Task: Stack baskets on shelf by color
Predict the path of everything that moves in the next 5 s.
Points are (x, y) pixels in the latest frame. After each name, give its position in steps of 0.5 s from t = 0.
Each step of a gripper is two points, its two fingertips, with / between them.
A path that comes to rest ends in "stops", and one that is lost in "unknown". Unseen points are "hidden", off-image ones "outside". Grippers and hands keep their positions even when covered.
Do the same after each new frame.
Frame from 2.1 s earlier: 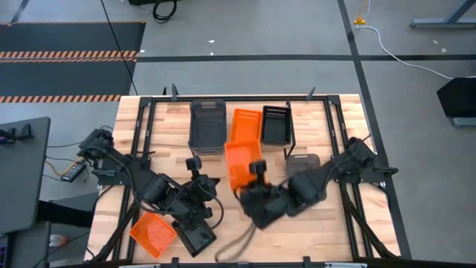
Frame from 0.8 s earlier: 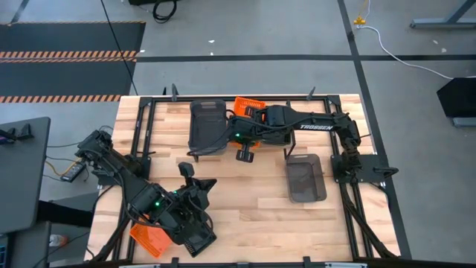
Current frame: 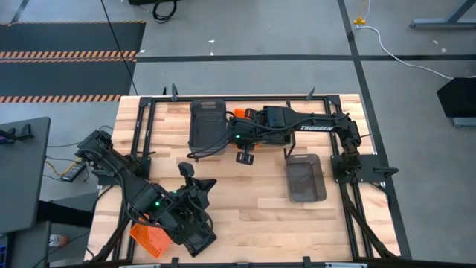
robot's right gripper: (239, 143)/(240, 137) (244, 147)/(245, 139) (242, 146)/(242, 139) (242, 147)/(242, 140) (246, 150)/(245, 144) (246, 153)/(246, 149) (246, 148)/(246, 146) (243, 148)/(243, 144) (243, 149)/(243, 146) (243, 150)/(243, 148) (243, 147)/(243, 144)

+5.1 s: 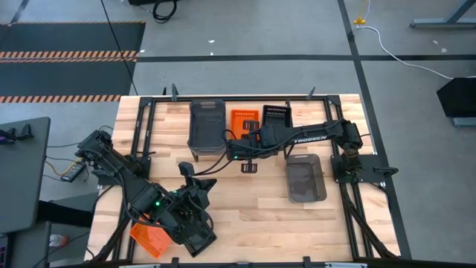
black basket: (194, 234) (194, 234) (194, 234) (194, 234) (194, 234) (194, 231) (194, 229) (195, 228) (195, 227) (204, 213) (227, 201)
robot's left gripper: (216, 179)/(216, 180) (216, 179)/(216, 180) (216, 179)/(216, 180) (216, 180)/(216, 182) (222, 196)/(223, 198) (223, 227)/(224, 229) (203, 244)/(204, 246) (201, 244)/(203, 251) (201, 240)/(205, 250) (207, 232)/(207, 233) (229, 218)/(229, 218)
robot's right gripper: (243, 147)/(243, 143) (239, 147)/(240, 138) (248, 184)/(249, 174) (253, 215)/(253, 206) (251, 202)/(251, 194) (252, 204)/(251, 196) (264, 189)/(265, 183) (272, 192)/(275, 185) (274, 195)/(276, 189) stops

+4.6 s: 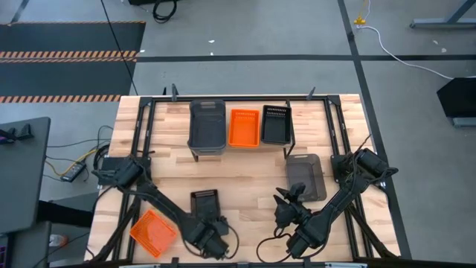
black basket: (206, 209) (233, 199) (237, 197) stops
robot's left gripper: (210, 228)/(210, 229) (229, 220)/(229, 220) (240, 216)/(239, 219) (246, 213)/(244, 221) (247, 198)/(247, 205) (239, 174)/(240, 179) (222, 170)/(223, 174) (223, 178)/(223, 182) stops
robot's right gripper: (275, 195)/(277, 188) (276, 197)/(278, 191) (276, 199)/(278, 193) (276, 199)/(278, 193) (266, 207)/(269, 200) (248, 225)/(248, 217) (241, 216)/(241, 208) (239, 218)/(239, 211) (240, 217)/(240, 209) (240, 218)/(240, 210) (239, 214)/(239, 213)

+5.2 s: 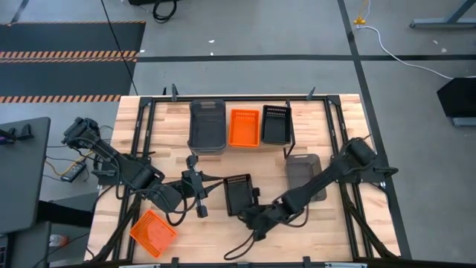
black basket: (239, 195) (270, 150) (281, 130) (278, 126) stops
translucent gray basket: (306, 178) (306, 178) (306, 178) (306, 178) (306, 178) (306, 178) (306, 178) (306, 178) (306, 178) (306, 178) (295, 188)
robot's right gripper: (239, 215)/(239, 214) (265, 178)/(265, 177) (277, 146)/(277, 145) (271, 139)/(271, 138) (272, 140)/(272, 138) (273, 140)/(274, 132) (278, 157)/(279, 147) (305, 188)/(305, 178) (315, 209)/(314, 199) (321, 206)/(321, 196) (319, 209)/(318, 204)

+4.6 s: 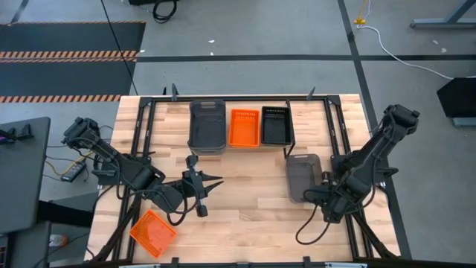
translucent gray basket: (306, 178) (292, 191) (278, 204) (261, 202) (243, 201) (225, 180) (207, 128) (210, 103) (209, 111) (209, 120) (209, 122)
robot's left gripper: (222, 178)/(223, 181) (222, 178)/(223, 181) (222, 178)/(223, 181) (222, 178)/(223, 181) (222, 178)/(223, 182) (216, 191)/(216, 193) (201, 199)/(202, 201) (202, 199)/(202, 201) (202, 199)/(202, 201) (199, 204)/(199, 206) (196, 202)/(197, 204)
robot's right gripper: (321, 206)/(320, 197) (317, 210)/(317, 208) (298, 225)/(297, 224) (281, 211)/(280, 210) (264, 221)/(264, 221) (244, 207)/(244, 206) (221, 165)/(221, 164) (218, 134)/(218, 134) (220, 141)/(220, 140) (220, 141)/(220, 137) (226, 142)/(226, 132)

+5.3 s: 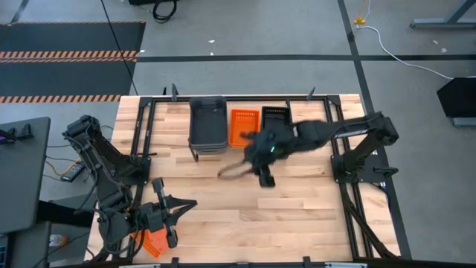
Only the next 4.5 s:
orange basket: (153, 234) (153, 234) (153, 234) (153, 234) (153, 233) (151, 231) (151, 229) (155, 226) (176, 209) (205, 191)
robot's left gripper: (196, 202)/(197, 204) (199, 224)/(199, 226) (189, 239)/(189, 241) (179, 241)/(179, 243) (174, 237)/(177, 243) (170, 244)/(174, 253) (165, 232)/(170, 242) (168, 232)/(173, 242) (184, 228)/(185, 228) (216, 210)/(216, 210)
robot's right gripper: (242, 171)/(240, 162) (252, 212)/(249, 203) (266, 213)/(265, 205) (274, 208)/(275, 200) (274, 207)/(274, 199) stops

